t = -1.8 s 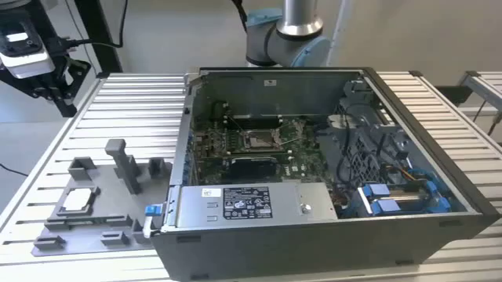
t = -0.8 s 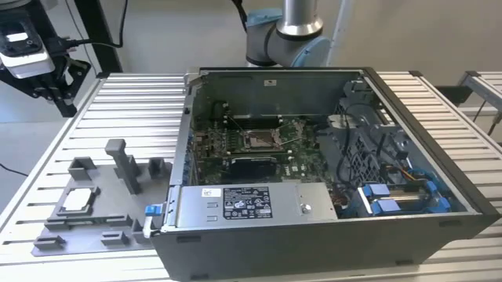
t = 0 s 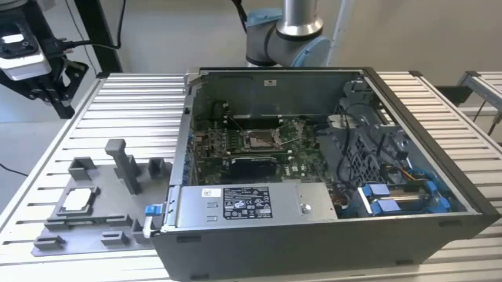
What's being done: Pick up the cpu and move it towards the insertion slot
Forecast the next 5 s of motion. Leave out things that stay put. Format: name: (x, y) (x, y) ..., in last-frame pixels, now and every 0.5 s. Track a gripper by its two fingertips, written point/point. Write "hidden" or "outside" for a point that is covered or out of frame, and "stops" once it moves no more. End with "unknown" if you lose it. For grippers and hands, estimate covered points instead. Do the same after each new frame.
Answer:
black two-finger gripper: (64, 118)/(70, 117) (60, 120)/(65, 120) (55, 123)/(61, 123) (51, 126)/(56, 126) (46, 129)/(52, 128) (45, 129)/(52, 128) (40, 129)/(56, 128) (32, 128)/(62, 127) stops

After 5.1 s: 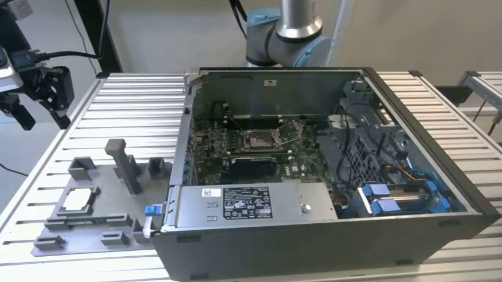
black two-finger gripper: (29, 128)/(64, 128) (29, 131)/(64, 130) (30, 134)/(64, 132) (32, 138)/(66, 136) (34, 141)/(67, 139) (35, 143)/(68, 141) (35, 144)/(69, 142) (35, 145)/(70, 144) (35, 147)/(72, 145) (36, 149)/(73, 147) (38, 153)/(75, 151)

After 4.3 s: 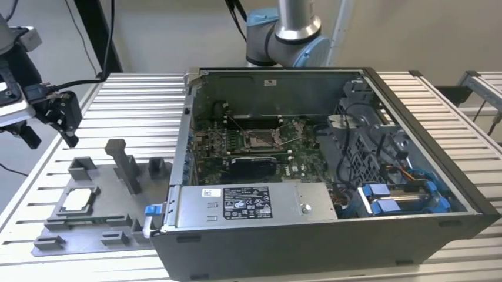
black two-finger gripper: (35, 147)/(72, 146) (37, 152)/(74, 150) (39, 156)/(76, 154) (41, 160)/(78, 158) (44, 164)/(80, 162) (46, 168)/(81, 165) (47, 170)/(83, 168) (48, 172)/(83, 170) (49, 174)/(84, 172) (51, 177)/(85, 174) (52, 180)/(86, 178)

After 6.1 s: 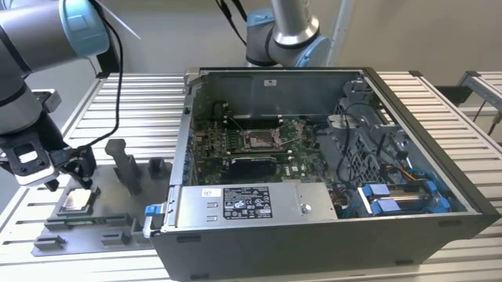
black two-finger gripper: (54, 190)/(87, 187) (55, 193)/(88, 190) (56, 196)/(89, 193) (57, 199)/(90, 196) (58, 201)/(91, 198) (59, 202)/(91, 200) (60, 203)/(92, 201) (60, 204)/(92, 202) (61, 204)/(91, 202) (61, 203)/(90, 201) (59, 200)/(88, 198)

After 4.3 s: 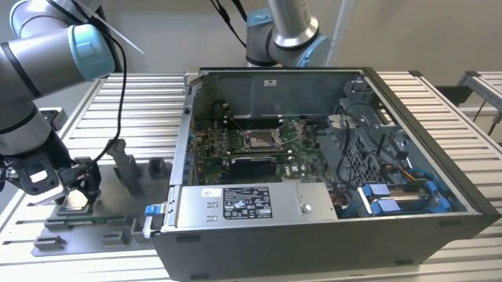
square silver CPU: (78, 199) (75, 196) (73, 194) (70, 191) (65, 185) (59, 179) (53, 172) (46, 165) (39, 157) (32, 148) (25, 138)
black two-finger gripper: (61, 204)/(91, 202) (59, 201)/(89, 199) (58, 198)/(87, 196) (56, 195)/(84, 193) (51, 189)/(80, 187) (45, 183)/(76, 181) (39, 175)/(70, 174) (32, 168)/(64, 166) (25, 159)/(57, 157) (18, 150)/(51, 149) (9, 140)/(44, 139)

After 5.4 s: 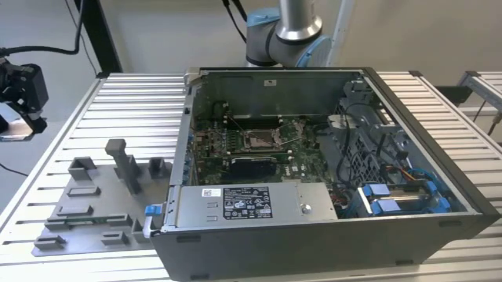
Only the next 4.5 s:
square silver CPU: (18, 130) (15, 126) (16, 124) (20, 124) (32, 124) (43, 123) (51, 123) (55, 122) stops
black two-finger gripper: (2, 132)/(38, 131) (0, 127)/(36, 127) (1, 125)/(37, 125) (3, 125)/(42, 125) (15, 125)/(53, 125) (26, 125)/(63, 125) (35, 125)/(71, 125) (39, 125)/(75, 125) stops

